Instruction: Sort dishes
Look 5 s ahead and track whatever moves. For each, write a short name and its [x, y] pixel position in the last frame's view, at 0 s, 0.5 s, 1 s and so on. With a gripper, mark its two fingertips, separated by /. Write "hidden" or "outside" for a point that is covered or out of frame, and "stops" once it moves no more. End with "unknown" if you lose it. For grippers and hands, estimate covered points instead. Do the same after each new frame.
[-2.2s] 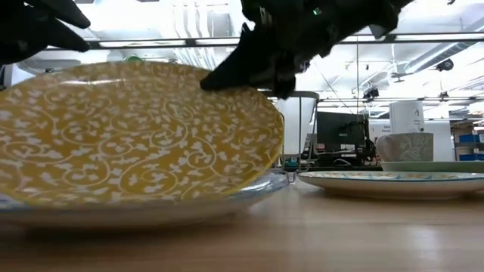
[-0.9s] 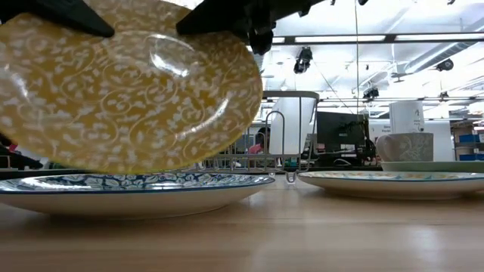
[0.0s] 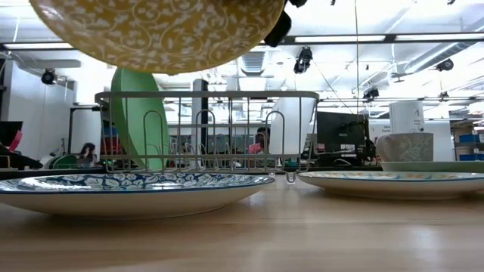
yellow patterned plate: [156, 6] [159, 2] hidden hidden [263, 0] [241, 20] [209, 66] [198, 86] [193, 98] [190, 100] [190, 104]
right gripper: [224, 0]/[230, 0] [227, 0]/[233, 0] outside outside outside [254, 11]/[252, 8] [218, 53]/[215, 50] [204, 71]/[201, 68] [200, 82]/[196, 79] [196, 84]/[193, 81] [196, 89]/[192, 86]

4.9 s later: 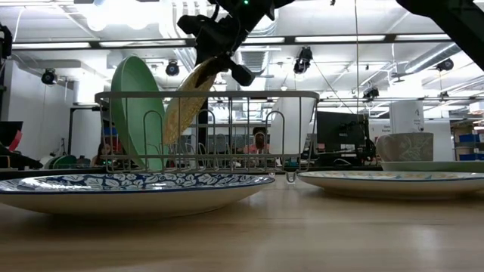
yellow patterned plate: [190, 102] [189, 113] [189, 128] [181, 125] [176, 125] [173, 125] [170, 126] stops
left gripper: outside outside outside outside outside outside outside outside [91, 7]/[93, 3] [63, 43]/[67, 39] [37, 93]/[45, 88]
right gripper: [196, 87]/[192, 84] [197, 95]/[193, 92] [197, 110]/[192, 107] [194, 91]/[184, 82] [182, 90]/[179, 81] [201, 78]/[198, 71] [227, 64]/[224, 59] [253, 50]/[250, 48] [285, 46]/[282, 44] [319, 82]/[314, 79] [299, 89]/[293, 85]

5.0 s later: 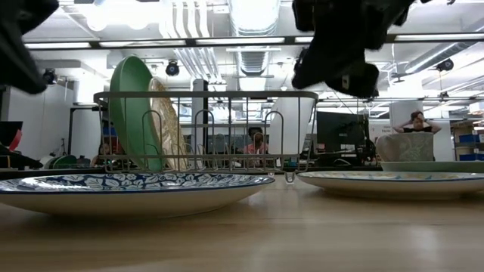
blue leaf-patterned plate: [123, 193] [123, 193] [119, 187] [113, 180] [106, 174] [102, 172] [100, 156] [132, 120] [172, 74] hidden hidden
left gripper: [37, 93]/[45, 88] [33, 155]/[42, 152] [28, 184]/[36, 179] [26, 196]/[32, 189] [25, 202]/[32, 194] [26, 204]/[33, 196] [17, 187]/[24, 178] outside outside outside outside
right gripper: [299, 89]/[293, 85] [296, 133]/[284, 121] [288, 160]/[269, 143] [274, 162]/[250, 140] [242, 162]/[216, 133] [201, 168]/[178, 143] [175, 149]/[160, 136] [193, 107]/[184, 103] [227, 67]/[219, 64] outside outside

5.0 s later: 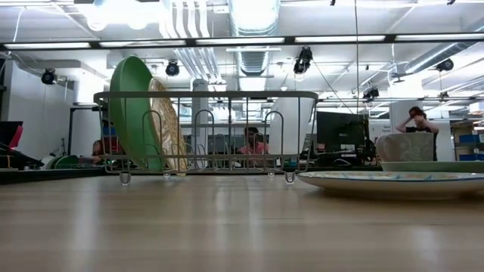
blue leaf-patterned plate: hidden [306, 0] [250, 8] [243, 45] [225, 77] [215, 93] [209, 106] [208, 120] [206, 126] [200, 126] [195, 127]
right gripper: outside outside outside [250, 42]/[247, 39] [230, 61]/[227, 58] [220, 73]/[216, 70] [214, 82]/[210, 79] [213, 94]/[207, 87] [210, 103]/[205, 91] [207, 94]/[196, 85] [200, 91]/[191, 83]

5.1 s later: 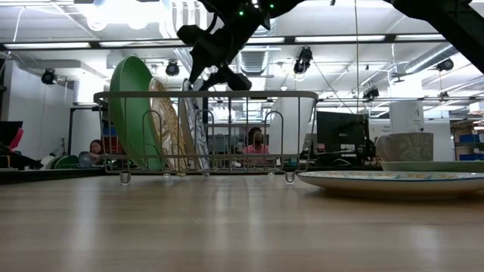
white plate with colourful flowers: [399, 184] [399, 184] [399, 184] [399, 184] [399, 184] [390, 185] [352, 190] [348, 191] [348, 191] [348, 191] [340, 179]
left gripper: outside outside outside outside outside outside outside [220, 49]/[226, 42] [237, 104]/[244, 97] [254, 158]/[261, 151] [257, 180]/[264, 173]
right gripper: [199, 91]/[190, 82] [225, 81]/[218, 74] [281, 56]/[278, 54] [329, 68]/[326, 65] [367, 121]/[362, 118] [381, 172]/[374, 169] [348, 176]/[341, 173] [372, 138]/[366, 134] [384, 153]/[378, 149] [395, 168]/[389, 164] [379, 157]/[377, 154]

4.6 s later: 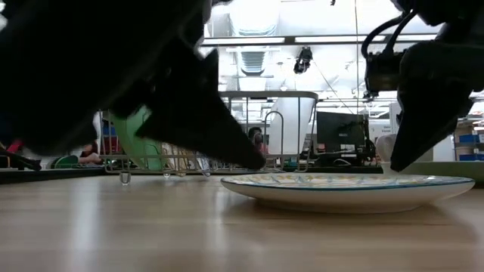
white plate with colourful flowers: [348, 191] [337, 175] [327, 160] [323, 132] [327, 104] hidden hidden hidden [261, 48] [237, 82] [230, 99]
left gripper: [258, 169]/[265, 162] [257, 183]/[264, 175] [256, 197]/[264, 188] [256, 205]/[264, 196] outside outside outside outside outside outside outside
right gripper: [398, 171]/[392, 167] [375, 153]/[373, 151] [351, 135]/[354, 135] [346, 110]/[351, 111] [358, 88]/[364, 89] outside outside outside [267, 40]/[263, 38] [241, 70]/[237, 68] [233, 86]/[229, 83]

